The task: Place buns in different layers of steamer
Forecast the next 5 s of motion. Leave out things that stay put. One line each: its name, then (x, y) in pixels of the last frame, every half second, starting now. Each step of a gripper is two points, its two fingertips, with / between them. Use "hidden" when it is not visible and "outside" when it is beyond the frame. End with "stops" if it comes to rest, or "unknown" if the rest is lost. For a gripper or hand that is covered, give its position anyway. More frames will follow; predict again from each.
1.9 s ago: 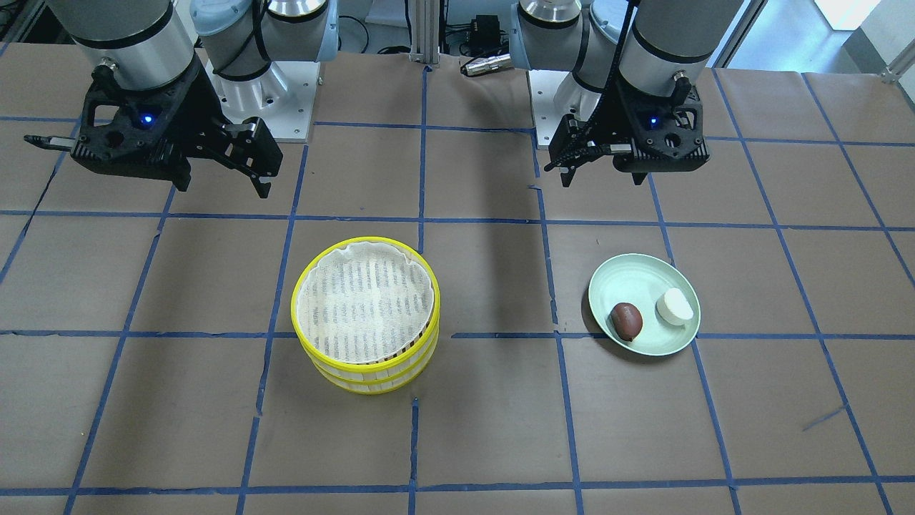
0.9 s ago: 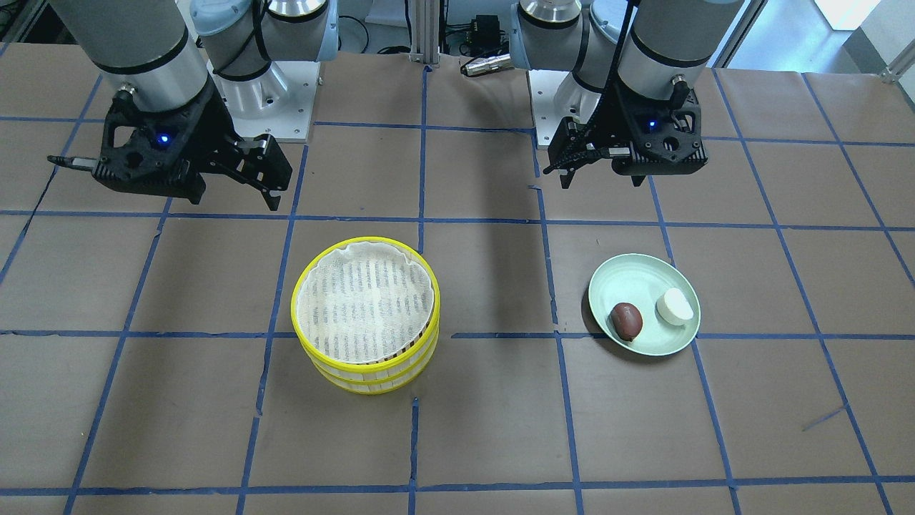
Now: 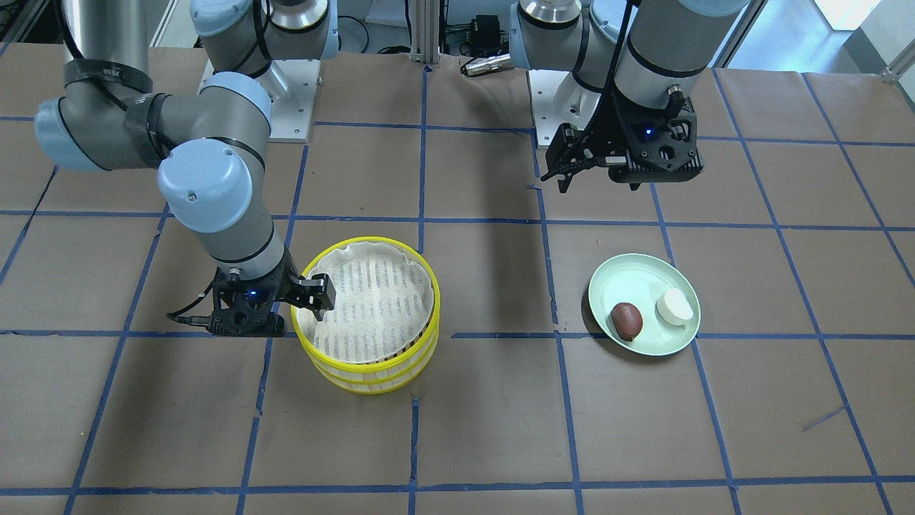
yellow-rimmed steamer layer: (366, 308) (365, 312) (363, 308) (348, 285) (303, 285) (258, 285) (214, 285) (214, 286) (213, 287) (208, 287) (194, 286)
white bun: (673, 306) (673, 306) (673, 306) (673, 306) (673, 306) (673, 306) (673, 306) (673, 306) (673, 306) (658, 309) (615, 319)
robot's left gripper: (628, 186)/(564, 188) (627, 187)/(563, 189) (628, 187)/(564, 189) (653, 199)/(590, 200) (713, 246)/(659, 253) (719, 283)/(673, 289) (700, 301)/(664, 304) (690, 302)/(657, 305) (680, 303)/(662, 304) (690, 303)/(685, 304) (612, 313)/(608, 313)
robot's right gripper: (321, 311)/(264, 310) (304, 315)/(289, 315) (293, 306)/(288, 306) (258, 281)/(252, 282) (174, 285)/(167, 286) (139, 287)/(133, 287) (141, 286)/(135, 286) (140, 285)/(135, 286) (141, 286)/(135, 286) (135, 288)/(129, 288) (114, 285)/(108, 286)

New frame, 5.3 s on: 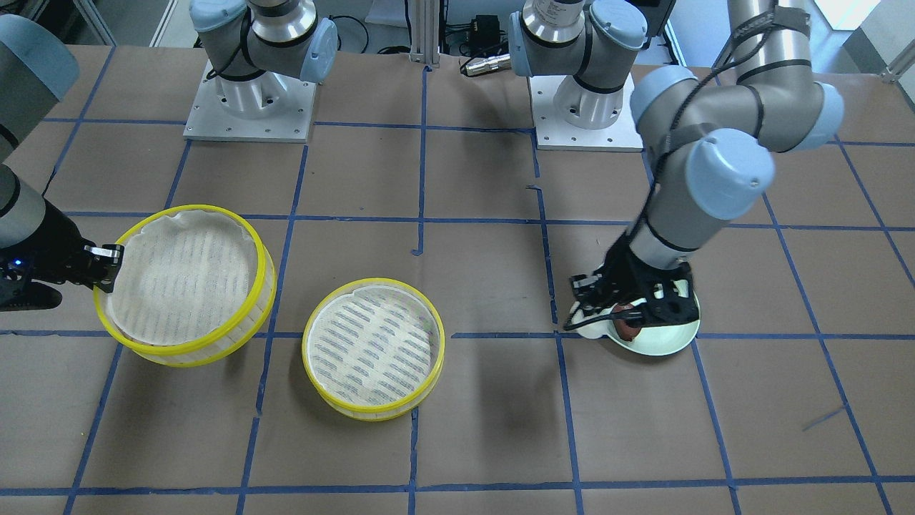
yellow-rimmed steamer layer: (186, 285) (182, 285) (180, 285) (179, 286) (208, 292) (269, 303) (330, 314) (353, 321) (365, 328) stops
white bun: (590, 325) (395, 314) (374, 318) (369, 322) (366, 325) hidden hidden hidden hidden hidden hidden
robot's left gripper: (506, 309)/(503, 309) (383, 311)/(378, 311) (383, 331)/(363, 332) (393, 333)/(353, 335) (411, 325)/(365, 327) (548, 265)/(493, 268) (614, 218)/(554, 217) (630, 212)/(568, 212) stops
robot's right gripper: (108, 285)/(102, 285) (108, 285)/(102, 285) (106, 285)/(100, 285) (104, 285)/(98, 285) (104, 287)/(98, 287) (161, 299)/(155, 299) (249, 304)/(243, 303) (285, 313)/(280, 313) (295, 317)/(289, 316) stops

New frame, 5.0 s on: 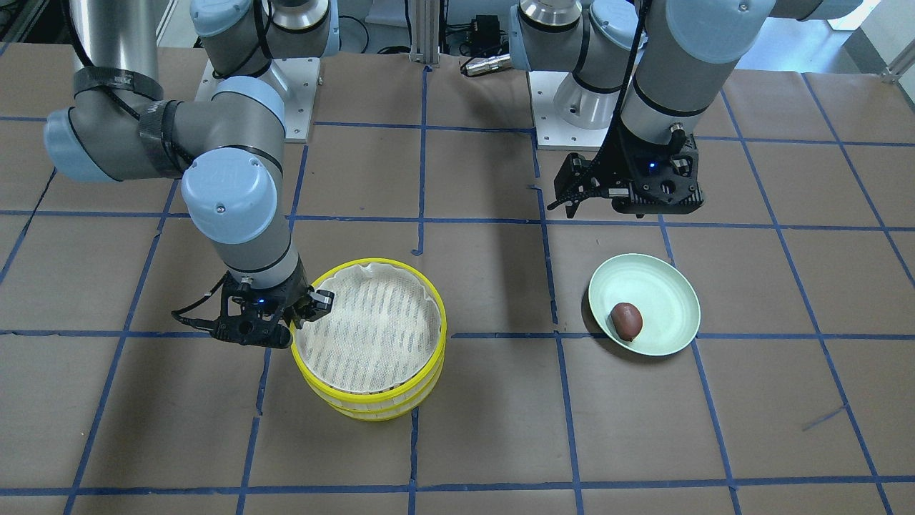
robot's left gripper: (634, 214)/(571, 214) (633, 214)/(571, 213) (633, 215)/(571, 215) (633, 215)/(571, 215) (633, 215)/(571, 215) (633, 215)/(571, 215) (633, 214)/(571, 215) (633, 215)/(571, 215) (649, 221)/(588, 221) (689, 263)/(636, 264) (671, 307)/(625, 307)
robot's right gripper: (300, 320)/(294, 320) (300, 324)/(295, 323) (306, 322)/(300, 321) (305, 323)/(300, 322) (298, 321)/(293, 320) (300, 321)/(294, 320) (301, 322)/(295, 321) (310, 323)/(286, 320) (291, 287)/(229, 280) (257, 199)/(186, 191) (238, 176)/(163, 170)

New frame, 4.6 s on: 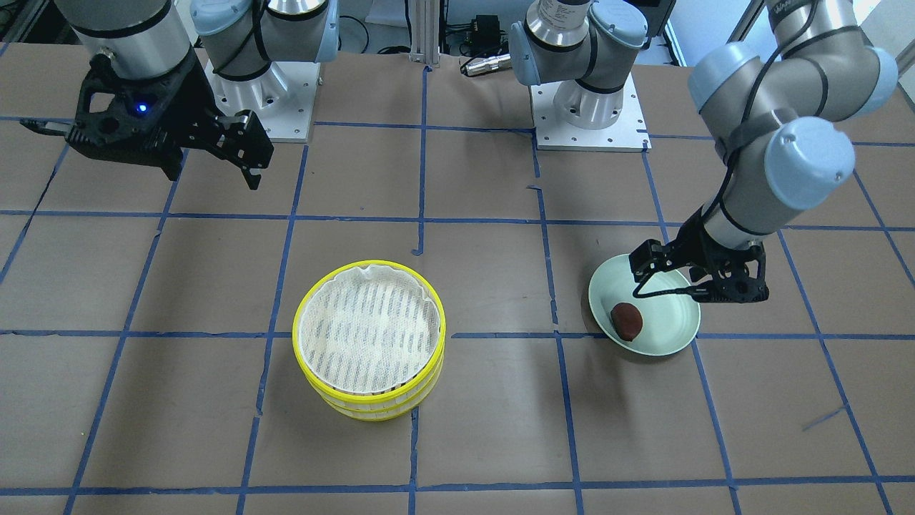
brown bun: (626, 320) (627, 320) (628, 320) (624, 320) (609, 320) (522, 311) (385, 304) (373, 325) stops
robot's left gripper: (688, 276)/(637, 276) (666, 310)/(621, 310) (646, 312)/(610, 312) (635, 313)/(626, 313) (626, 308)/(619, 308) (497, 292)/(490, 293) (381, 292)/(376, 292) (388, 318)/(364, 319) (400, 312)/(357, 314) (411, 289)/(364, 289) (561, 243)/(503, 248)
robot's right gripper: (254, 187)/(182, 179) (235, 176)/(160, 170) stops

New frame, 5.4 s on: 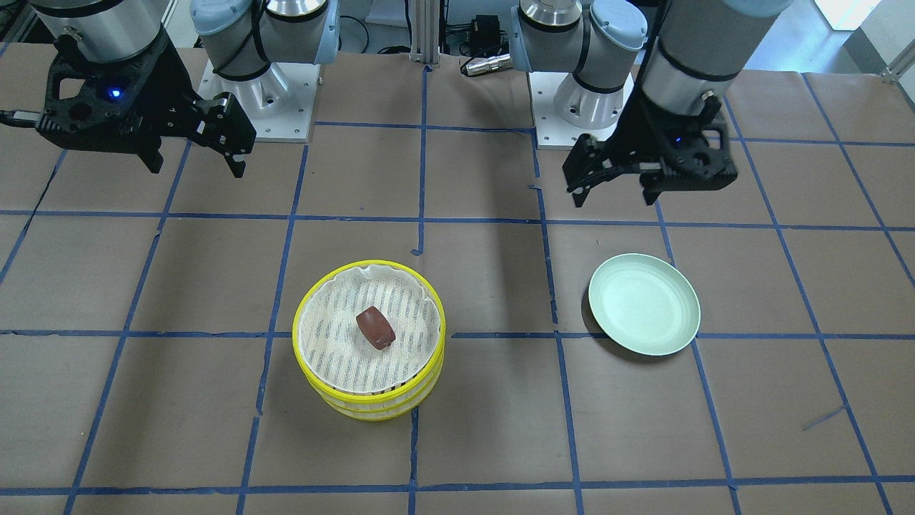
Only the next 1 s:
robot's left gripper: (675, 181)/(609, 183) (655, 193)/(588, 191) (642, 205)/(574, 202)

